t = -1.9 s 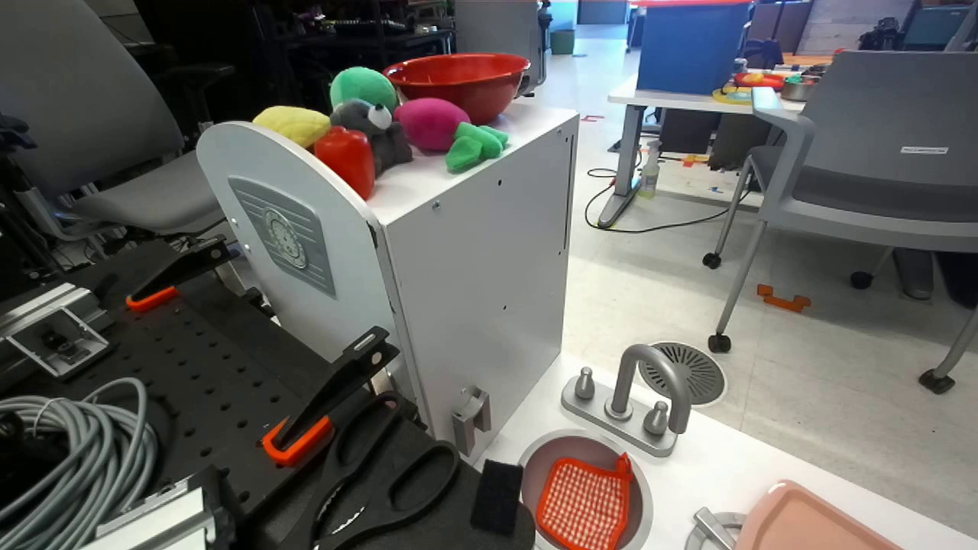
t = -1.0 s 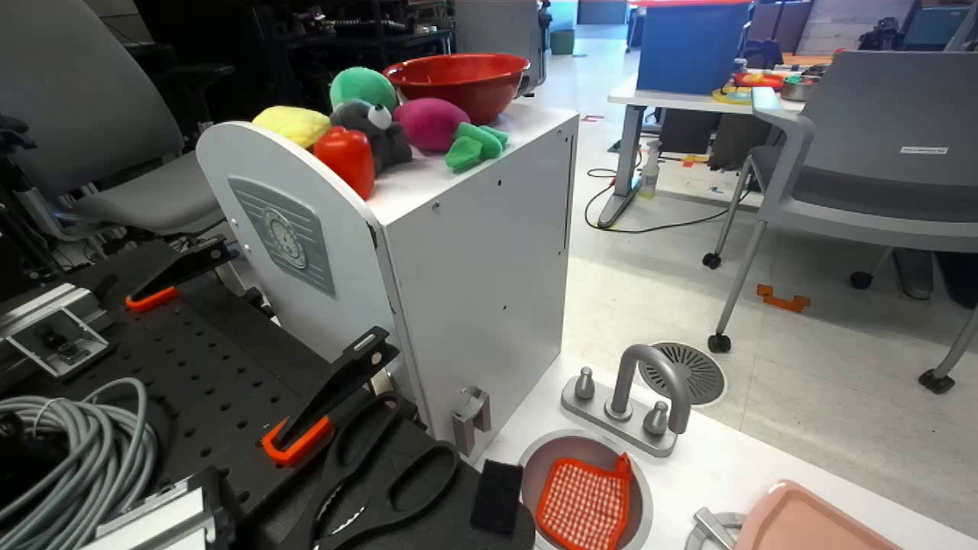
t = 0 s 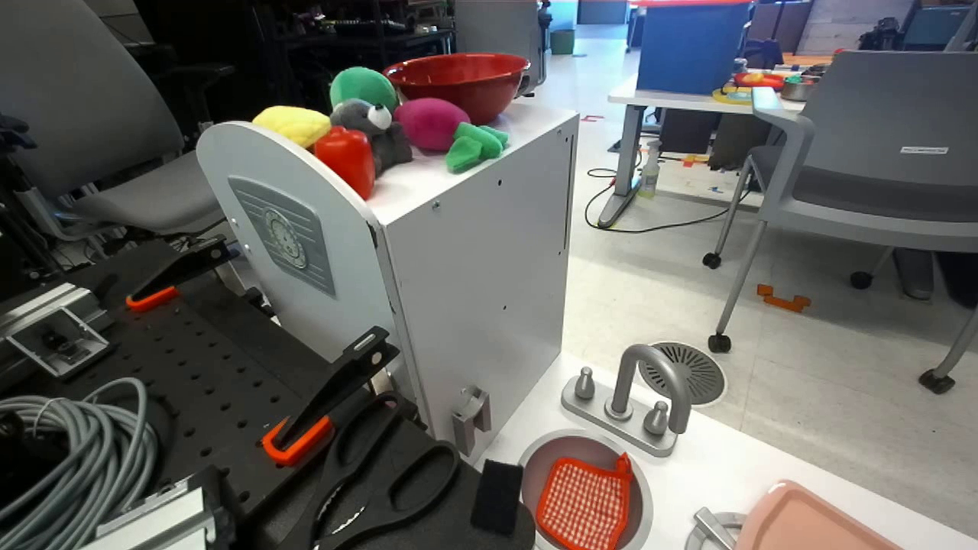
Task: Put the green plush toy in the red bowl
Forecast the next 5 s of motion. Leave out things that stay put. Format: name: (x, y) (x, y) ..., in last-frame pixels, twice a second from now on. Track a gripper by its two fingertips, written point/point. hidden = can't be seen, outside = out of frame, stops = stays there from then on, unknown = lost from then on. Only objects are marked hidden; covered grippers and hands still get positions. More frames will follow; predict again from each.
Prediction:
black robot gripper: outside outside (322, 38)/(394, 36) (322, 54)/(393, 52) (322, 66)/(391, 63) (317, 80)/(381, 77) (321, 93)/(385, 92) (325, 102)/(390, 102) (333, 94)/(401, 92) (341, 86)/(412, 83) (342, 84)/(414, 81)

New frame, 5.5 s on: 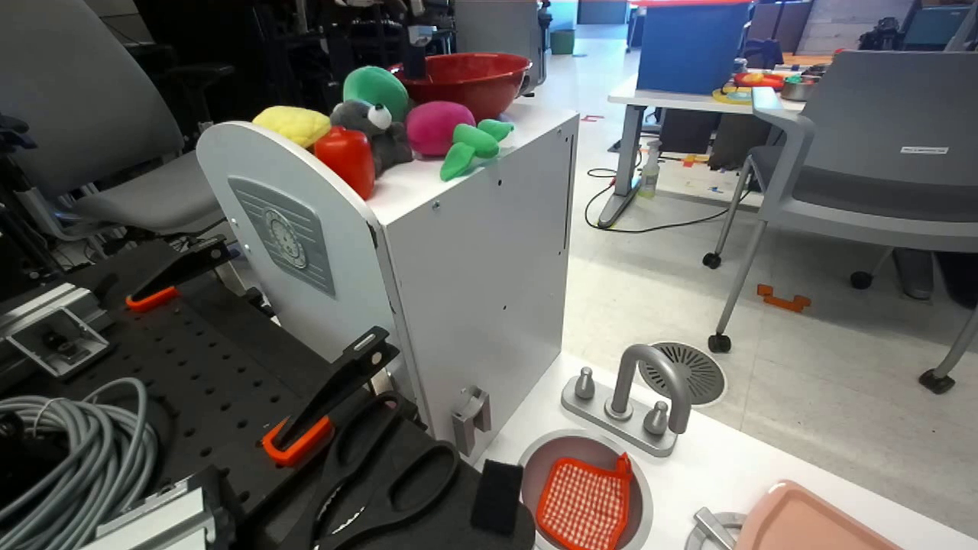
green plush toy: (376, 96) (384, 100) (391, 104) (391, 102) (391, 100) (390, 98) (387, 95) (381, 86) (371, 69) (376, 33) hidden
black robot gripper: (342, 84)/(414, 81) (352, 84)/(406, 89) (365, 85)/(391, 98) (368, 83)/(386, 99) (368, 80)/(386, 95) (368, 77)/(385, 91) (366, 73)/(383, 87) (359, 65)/(376, 78) (350, 49)/(367, 61) (356, 6)/(371, 17) outside

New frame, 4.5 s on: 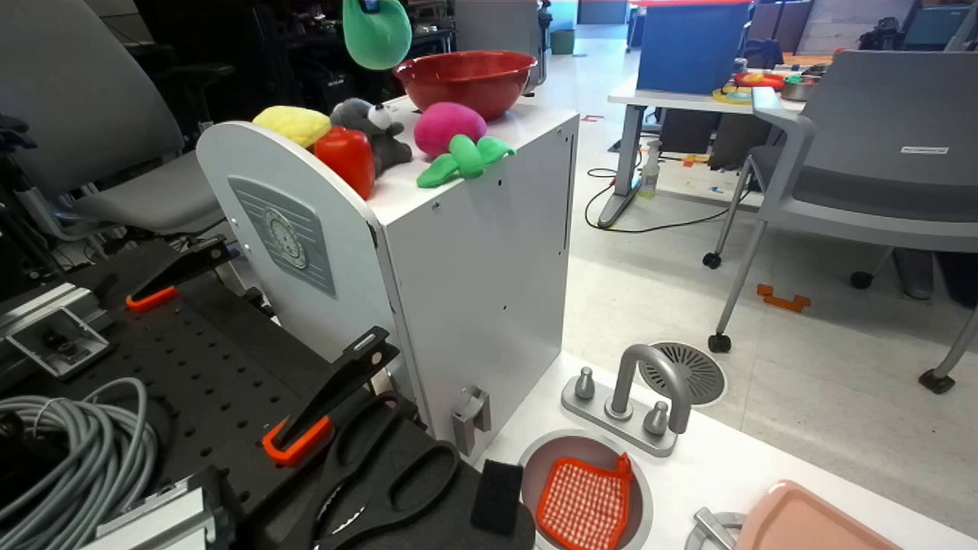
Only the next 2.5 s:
green plush toy: (376, 31) hidden hidden hidden hidden (469, 72)

